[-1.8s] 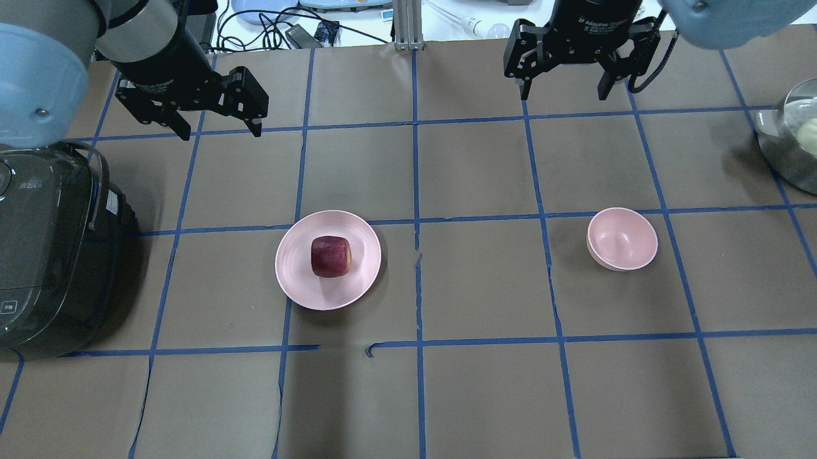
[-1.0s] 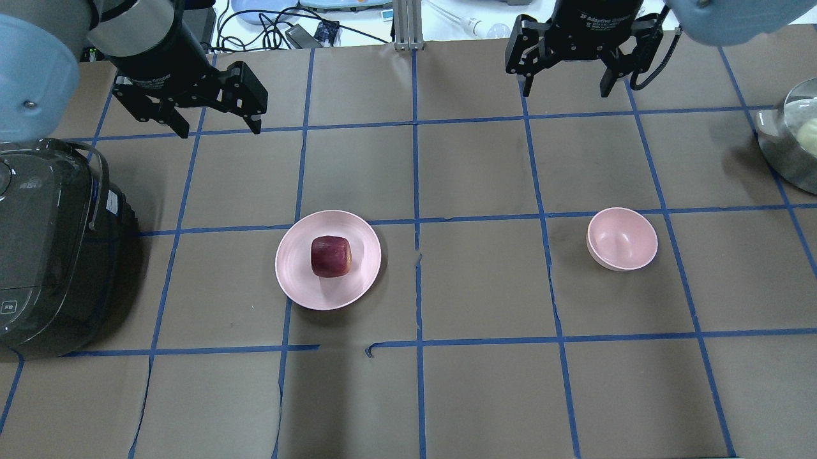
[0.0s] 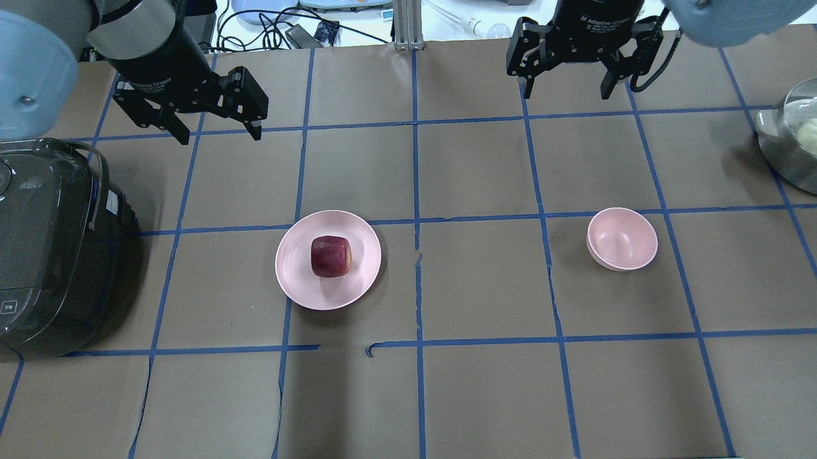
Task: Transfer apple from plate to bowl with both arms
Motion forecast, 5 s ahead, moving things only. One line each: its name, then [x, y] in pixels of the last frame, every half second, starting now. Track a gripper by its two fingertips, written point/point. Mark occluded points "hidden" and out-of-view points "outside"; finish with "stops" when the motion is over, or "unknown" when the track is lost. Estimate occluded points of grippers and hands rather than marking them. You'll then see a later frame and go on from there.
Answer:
robot's left gripper: [190, 140]/[256, 135] [191, 140]/[257, 135] [193, 147]/[258, 142] [194, 148]/[259, 143] [194, 148]/[260, 143] [194, 148]/[260, 143] [200, 151]/[264, 145] [239, 180]/[297, 173] [285, 232]/[334, 226] [295, 247]/[342, 240] [299, 248]/[346, 240]
robot's right gripper: [530, 91]/[600, 93] [535, 92]/[605, 95] [536, 92]/[607, 94] [534, 92]/[605, 94] [531, 95]/[601, 96] [531, 95]/[601, 96] [532, 96]/[602, 96] [605, 104]/[670, 98] [661, 154]/[717, 148] [625, 223]/[671, 217] [634, 236]/[654, 235]

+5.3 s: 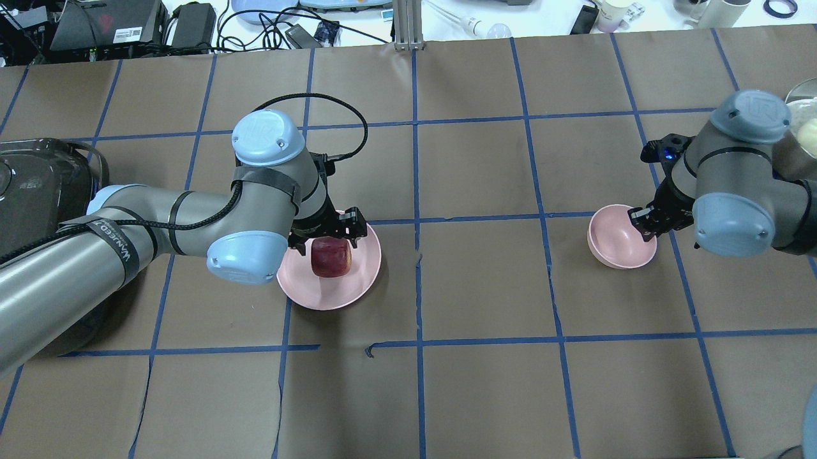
dark red apple: [331, 256] [331, 256] [331, 252] [331, 227] [346, 219] [390, 214] [447, 210] [480, 219] [489, 228] stops
small pink bowl: [622, 236] [599, 229] [529, 220] [492, 227] stops
robot's left gripper: [305, 250]/[352, 243] [309, 258]/[354, 252] [316, 255]/[349, 251] [313, 225]/[348, 221] [327, 222]/[362, 216] [367, 212]/[401, 203] [432, 212]/[464, 197] [467, 222]/[498, 205] [469, 228]/[501, 211] [461, 221]/[504, 200] [401, 199]/[448, 185]
robot's right gripper: [642, 236]/[651, 235] [627, 228]/[630, 228] [558, 223]/[561, 223] [517, 229]/[521, 229] [510, 210]/[545, 212] [533, 153]/[593, 154] [550, 100]/[622, 100] [548, 78]/[620, 79] stops

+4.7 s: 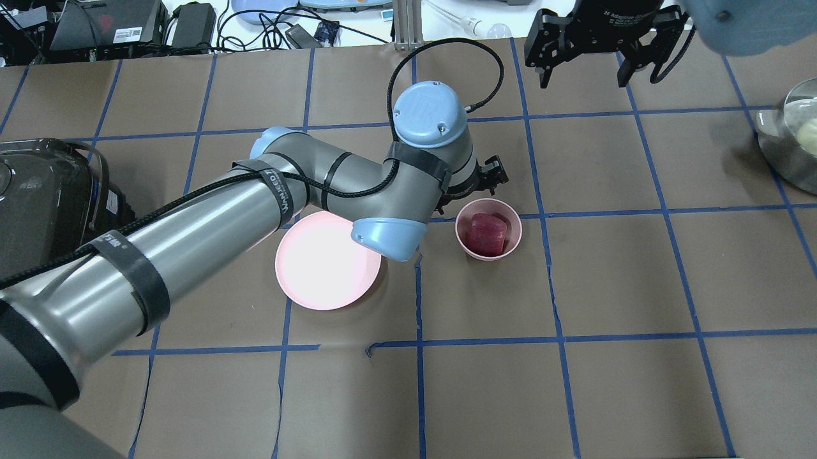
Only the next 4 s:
robot's left gripper: [442, 208]/[487, 190] [353, 189]/[402, 179] [252, 167]/[308, 161] [206, 150]/[270, 146] [198, 141]/[264, 136] stops

